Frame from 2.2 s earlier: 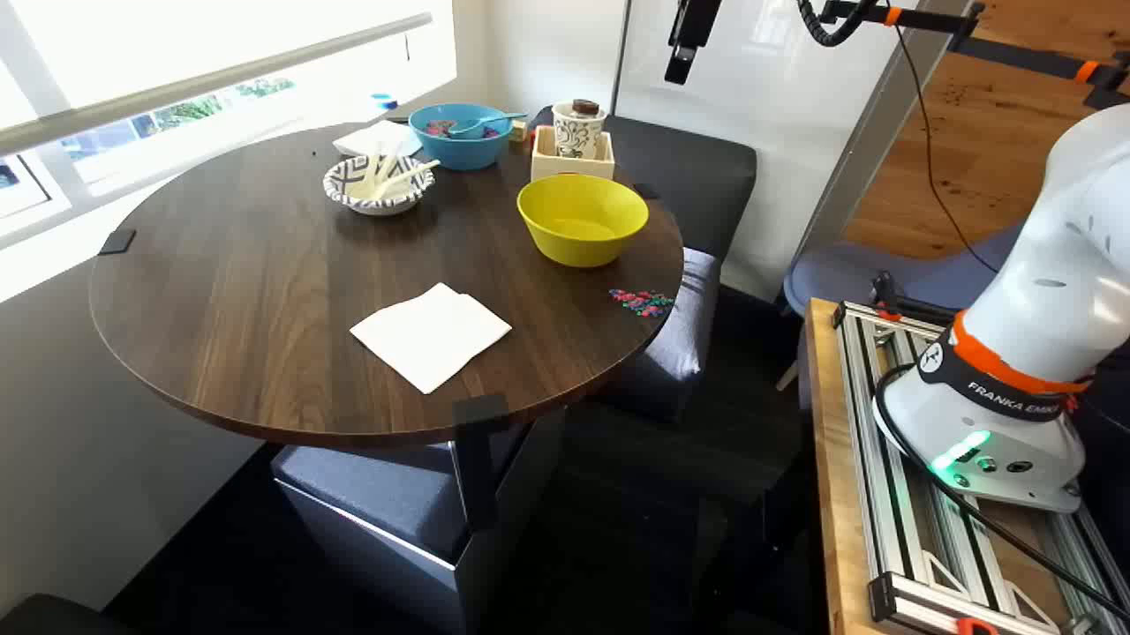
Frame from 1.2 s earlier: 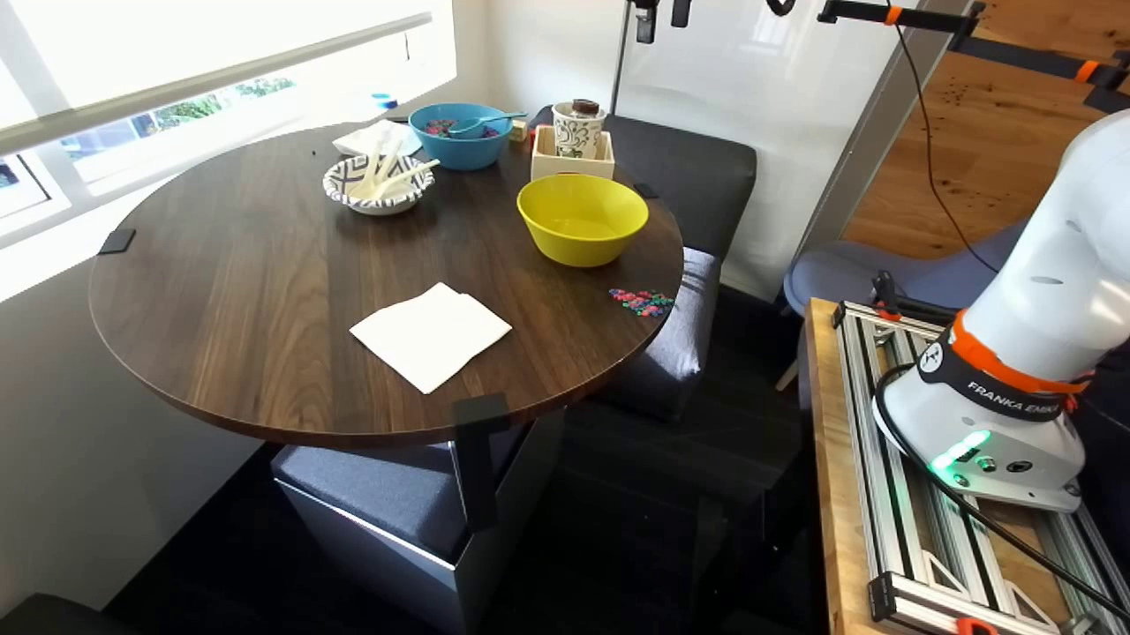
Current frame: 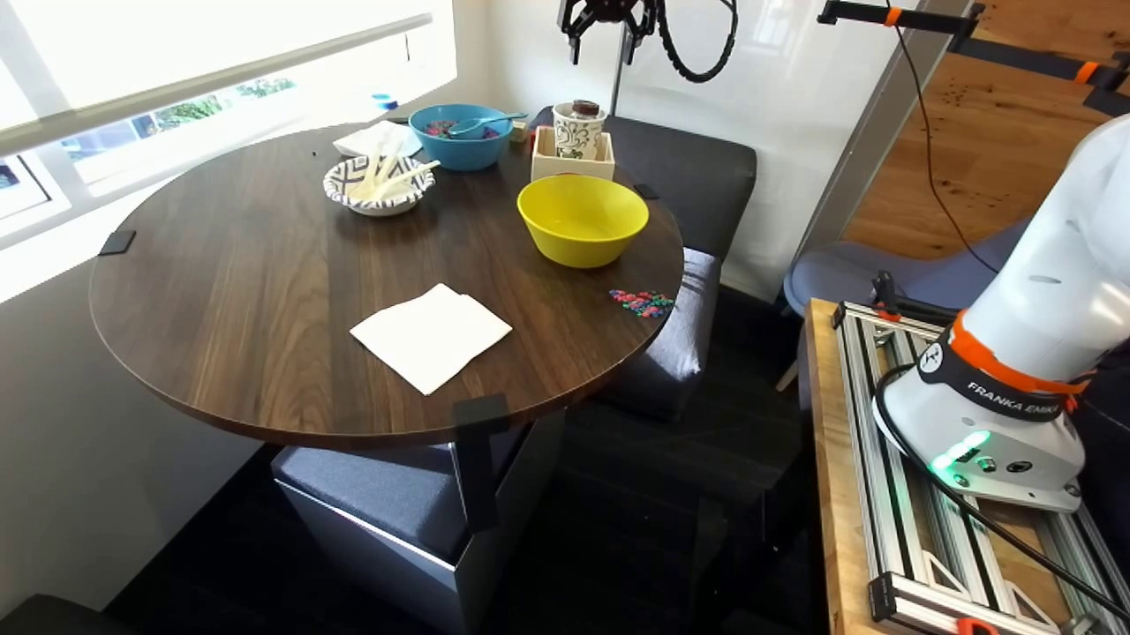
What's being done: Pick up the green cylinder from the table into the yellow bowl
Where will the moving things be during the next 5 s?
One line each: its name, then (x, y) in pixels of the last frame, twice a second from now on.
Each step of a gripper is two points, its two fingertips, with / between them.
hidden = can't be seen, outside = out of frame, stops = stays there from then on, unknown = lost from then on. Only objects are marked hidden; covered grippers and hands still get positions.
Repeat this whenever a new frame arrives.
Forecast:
gripper: (625, 61)/(576, 62) (626, 63)/(577, 64) (620, 92)/(571, 94) (609, 98)/(561, 100) (589, 117)/(543, 115) (582, 122)/(537, 119) (581, 129)/(538, 125) (578, 131)/(537, 127) (577, 131)/(538, 128) (565, 134)/(550, 133) (566, 118)/(551, 117)

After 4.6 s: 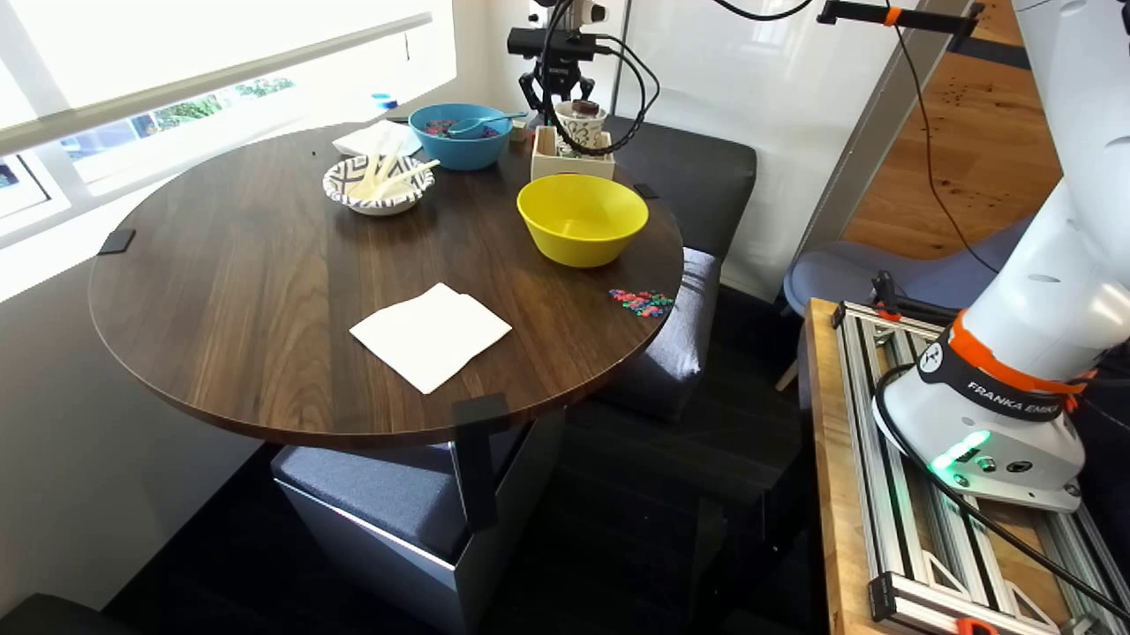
green cylinder: hidden (558, 101) (554, 42) (501, 22) (469, 16) (451, 20) (471, 61) (526, 136) (545, 163) (561, 186) (576, 207)
gripper: (565, 134)/(550, 132) (569, 109)/(554, 107) (565, 41)/(548, 38) (515, 3)/outside (481, 8)/(455, 4) (460, 11)/(431, 4) (489, 55)/(461, 51) (544, 138)/(523, 133) (581, 175)/(562, 171) (599, 202)/(585, 197) (587, 209)/(578, 201)

